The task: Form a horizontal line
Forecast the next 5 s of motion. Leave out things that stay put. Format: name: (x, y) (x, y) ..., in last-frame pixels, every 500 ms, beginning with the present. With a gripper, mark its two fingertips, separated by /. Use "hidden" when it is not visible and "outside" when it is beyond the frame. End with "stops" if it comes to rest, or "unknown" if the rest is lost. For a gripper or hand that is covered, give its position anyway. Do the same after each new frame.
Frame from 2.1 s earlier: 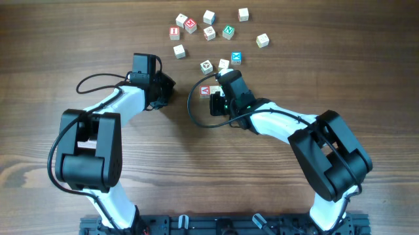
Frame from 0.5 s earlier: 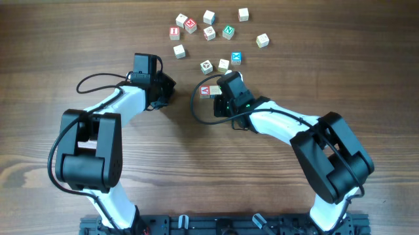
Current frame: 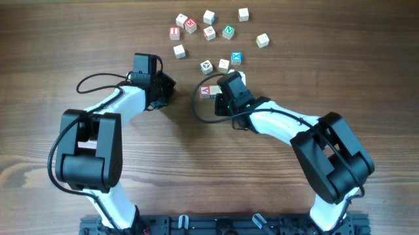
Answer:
robot's right gripper: (224, 101)/(224, 101) (224, 101)/(224, 101) (224, 99)/(224, 99) (233, 105)/(233, 105) (251, 81)/(251, 81) (240, 80)/(240, 80) (234, 85)/(234, 85) (233, 86)/(233, 86) (231, 86)/(231, 86) (230, 86)/(230, 86) (234, 87)/(234, 87)

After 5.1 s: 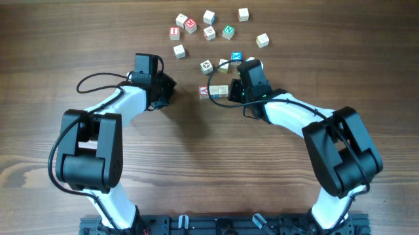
robot's right gripper: (235, 87)/(236, 87) (227, 65)/(227, 65) (213, 59)/(213, 59) (202, 77)/(202, 77) (203, 82)/(203, 82) (202, 82)/(202, 82) (203, 83)/(203, 83) (206, 78)/(206, 78) (218, 80)/(218, 79) (216, 77)/(216, 77) (213, 78)/(213, 77)

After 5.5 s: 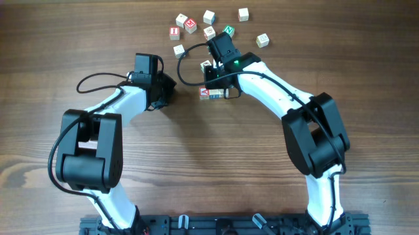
robot's left gripper: (171, 92)/(171, 92) (171, 92)/(171, 92) (171, 92)/(171, 92) (171, 92)/(171, 92) (171, 92)/(171, 92) (171, 92)/(171, 92) (171, 92)/(171, 92) (171, 92)/(171, 92) (171, 92)/(171, 92) (171, 92)/(171, 92) (160, 101)/(160, 101)
robot's right gripper: (212, 80)/(213, 80) (212, 82)/(212, 82) (212, 81)/(212, 81) (224, 80)/(224, 80) (224, 82)/(224, 82) (223, 82)/(223, 82) (224, 81)/(224, 81) (233, 86)/(233, 86) (228, 85)/(229, 85) (232, 85)/(232, 85) (219, 66)/(219, 66)

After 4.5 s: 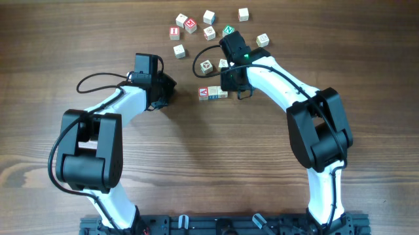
robot's left gripper: (171, 92)/(171, 92) (160, 101)/(160, 101) (150, 103)/(150, 103) (150, 103)/(150, 102) (150, 103)/(150, 102) (150, 103)/(150, 102) (150, 103)/(150, 102) (144, 108)/(144, 108) (128, 122)/(128, 122) (95, 165)/(120, 142) (95, 168)/(121, 145)
robot's right gripper: (232, 85)/(232, 85) (219, 66)/(219, 66) (195, 83)/(195, 83) (190, 90)/(190, 90) (193, 91)/(193, 91) (196, 90)/(196, 90) (195, 87)/(196, 87) (230, 52)/(230, 52) (327, 63)/(327, 63) (380, 152)/(416, 159) (377, 165)/outside

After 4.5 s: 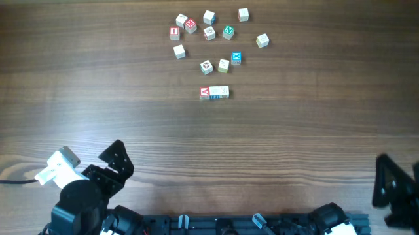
robot's left gripper: (95, 165)/(120, 142) (95, 168)/(121, 145) (95, 168)/(121, 145) (96, 168)/(122, 145) (96, 168)/(122, 145) (96, 168)/(122, 145) (96, 168)/(122, 145) (96, 168)/(122, 145) (88, 143)/(114, 122) (92, 127)/(121, 115) (103, 127)/(136, 121)
robot's right gripper: (380, 152)/(416, 159) (377, 165)/outside (377, 165)/outside (374, 128)/outside (329, 111)/(370, 111) (315, 115)/(350, 117) (312, 117)/(346, 119) stops

